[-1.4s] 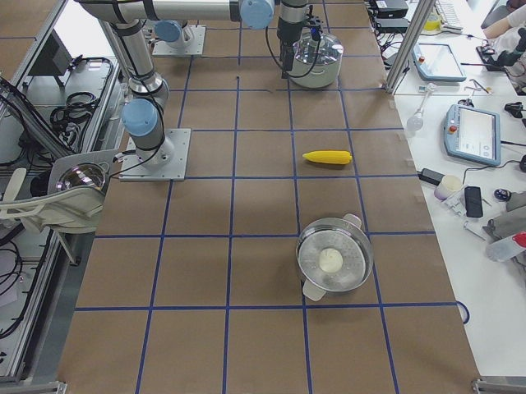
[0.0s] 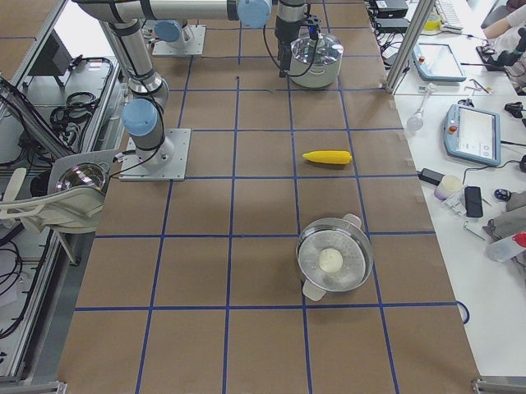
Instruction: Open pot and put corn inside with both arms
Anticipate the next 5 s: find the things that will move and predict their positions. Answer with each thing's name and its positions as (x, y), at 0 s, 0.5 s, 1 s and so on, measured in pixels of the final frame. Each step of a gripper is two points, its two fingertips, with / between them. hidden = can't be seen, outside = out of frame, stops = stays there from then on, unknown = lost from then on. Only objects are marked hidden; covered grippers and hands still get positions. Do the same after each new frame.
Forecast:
yellow corn cob: (328, 157) (328, 157) (328, 157) (328, 157) (328, 157) (328, 157) (328, 157) (328, 157) (329, 156) (328, 115) (328, 67)
glass pot lid: (316, 47) (316, 47) (316, 47) (316, 47) (316, 47) (316, 47) (316, 47) (317, 37) (319, 18) (308, 17) (296, 20)
right gripper: (282, 77)/(284, 71) (281, 74)/(283, 68) (281, 75)/(283, 69) (286, 79)/(287, 73) (309, 100)/(310, 93) (318, 124)/(319, 117) (327, 149)/(328, 141) (331, 161)/(332, 153) (331, 162)/(332, 154) (331, 121)/(331, 114) (331, 72)/(330, 65)
left gripper: outside outside outside outside outside outside (321, 41)/(321, 35) (321, 31)/(322, 26) (322, 13)/(322, 8) (310, 12)/(310, 8) (296, 15)/(296, 11)

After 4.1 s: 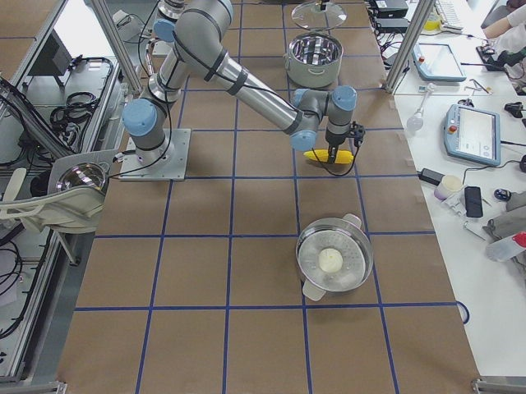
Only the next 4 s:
yellow corn cob: (329, 156) (328, 108) (327, 60) (324, 37) (320, 45) (317, 57) stops
glass pot lid: (319, 15) (306, 18) (294, 21) (285, 25) (283, 29) stops
right gripper: (331, 163)/(332, 154) (331, 113)/(331, 106) (331, 64)/(329, 58) (328, 40)/(326, 35) (325, 45)/(323, 38) (325, 45)/(322, 38) (322, 42)/(319, 36) (310, 49)/(310, 43) (293, 65)/(294, 59)
left gripper: (322, 10)/(322, 6) (308, 12)/(308, 8) (294, 15)/(294, 11) (287, 16)/(287, 12) outside outside outside outside outside

